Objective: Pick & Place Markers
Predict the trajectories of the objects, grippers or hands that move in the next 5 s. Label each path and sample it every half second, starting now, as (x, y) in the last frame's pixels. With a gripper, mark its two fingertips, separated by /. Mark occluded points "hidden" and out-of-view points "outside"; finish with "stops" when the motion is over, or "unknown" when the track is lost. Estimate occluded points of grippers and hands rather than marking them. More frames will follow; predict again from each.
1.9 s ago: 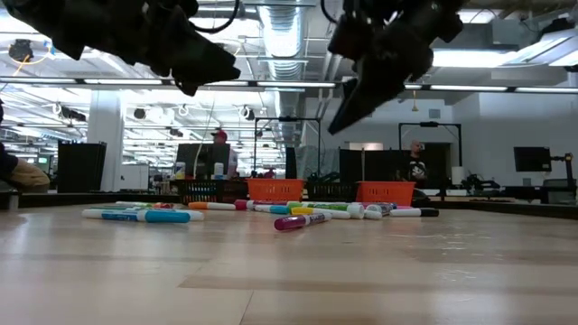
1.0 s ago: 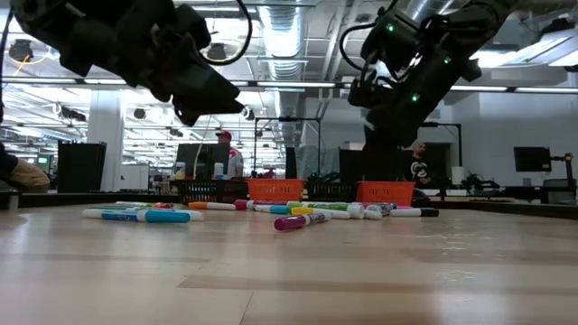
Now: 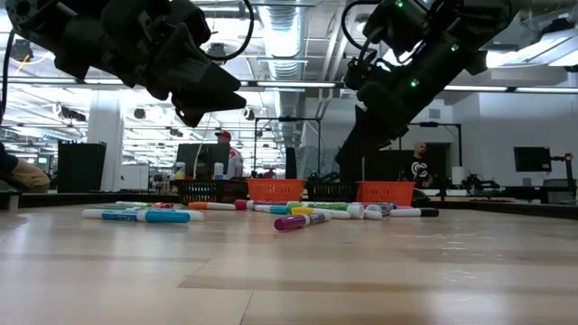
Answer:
lime green Expo marker: (325, 209) (325, 209) (325, 209) (325, 209) (325, 209) (325, 209) (320, 209) (310, 196) (311, 197) (308, 169) (304, 137)
yellow-capped white marker: (368, 214) (368, 214) (368, 214) (368, 214) (368, 214) (368, 214) (368, 214) (370, 214) (464, 248) (522, 260) (521, 259)
yellow-capped white marker: (321, 213) (321, 213) (321, 213) (321, 213) (321, 213) (321, 213) (311, 213) stops
light blue capped marker: (273, 209) (273, 209) (273, 209) (273, 209) (273, 209) (273, 209) (267, 209) (250, 209) stops
robot's right gripper: (337, 163)/(342, 163) (337, 162)/(342, 162) (342, 171)/(344, 168) (349, 181)/(350, 176) (351, 182)/(351, 178) (347, 211)/(347, 203) (337, 220)/(338, 211) (338, 219)/(338, 217) (339, 218)/(339, 216) (332, 176)/(332, 175) (325, 141)/(326, 141)

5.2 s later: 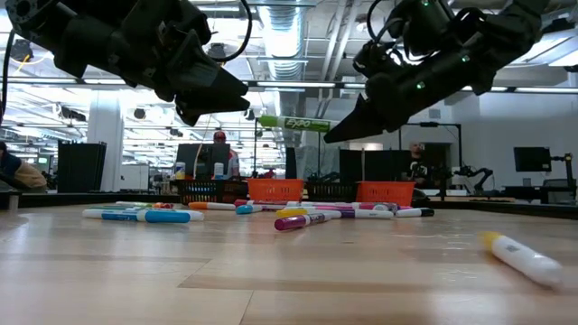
lime green Expo marker: (303, 125) (303, 119) (340, 147) (373, 163) hidden hidden hidden hidden hidden hidden hidden
yellow-capped white marker: (520, 258) (533, 259) stops
robot's right gripper: (325, 140)/(325, 140) (318, 133)/(321, 133) (351, 156)/(355, 155) (384, 173)/(388, 171) (382, 174)/(388, 172) (382, 174)/(390, 172) (365, 182)/(370, 180) (383, 196)/(379, 194) (389, 201)/(378, 195) (385, 228)/(374, 221) (369, 196)/(360, 189)

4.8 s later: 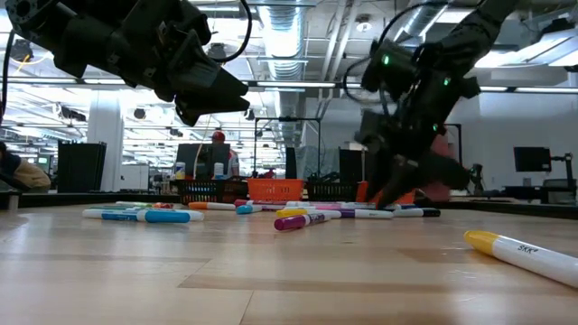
dark blue Expo marker: (381, 209) (381, 209) (381, 209) (383, 206) (381, 200) (365, 177) (363, 159) (373, 160) (378, 162) (378, 162) hidden
robot's right gripper: (377, 209)/(366, 202) (370, 201)/(363, 195) (380, 218)/(373, 214) (379, 216)/(374, 213) (376, 209)/(371, 206) (352, 187)/(350, 184) (343, 159)/(345, 159) (367, 164)/(371, 164) (367, 161)/(371, 161) (367, 161)/(373, 162) (360, 161)/(371, 161)

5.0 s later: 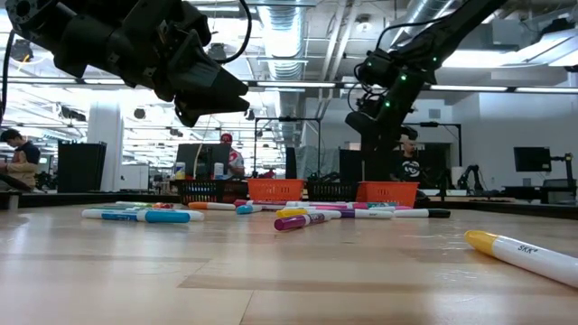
teal Expo marker: (381, 208) (381, 208) (381, 208) (381, 208) (381, 208) (380, 207) (379, 207) (375, 191) (367, 153) (374, 140) (380, 169)
robot's right gripper: (360, 161)/(371, 161) (361, 167)/(361, 165) (359, 166)/(355, 164) (371, 184)/(367, 182) (367, 188)/(364, 185) (367, 207)/(364, 203) (368, 217)/(365, 213) (369, 208)/(366, 206) (356, 158)/(354, 156) (364, 133)/(367, 133) (370, 172)/(375, 173)

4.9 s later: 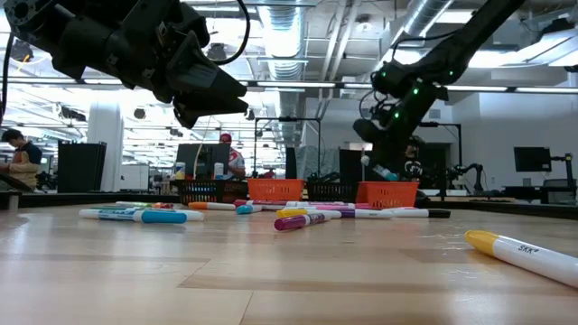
pink marker: (334, 207) (334, 207) (334, 207) (334, 207) (334, 207) (334, 207) (334, 207) (334, 194) (340, 151) (370, 161) (384, 184)
robot's right gripper: (370, 168)/(374, 169) (372, 170)/(381, 171) (356, 149)/(366, 150) (344, 148)/(343, 147) (357, 169)/(355, 167) (362, 184)/(359, 182) (353, 218)/(350, 215) (354, 211)/(353, 210) (352, 156)/(351, 155) (383, 156)/(387, 155) (392, 188)/(396, 188)

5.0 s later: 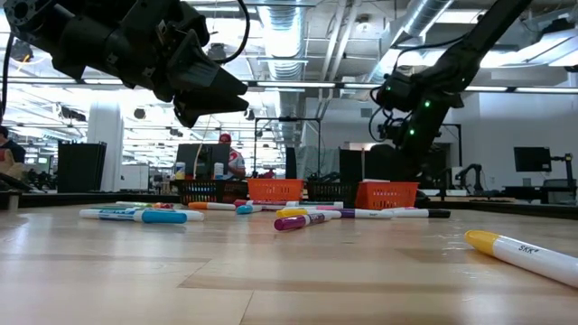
robot's right gripper: (392, 188)/(396, 188) (391, 186)/(394, 185) (391, 186)/(394, 185) (388, 186)/(396, 184) (371, 149)/(378, 149) (350, 109)/(353, 109) (316, 142)/(317, 141) (287, 183)/(290, 181) (276, 205)/(278, 202) (279, 201)/(282, 197) (293, 211)/(296, 208)

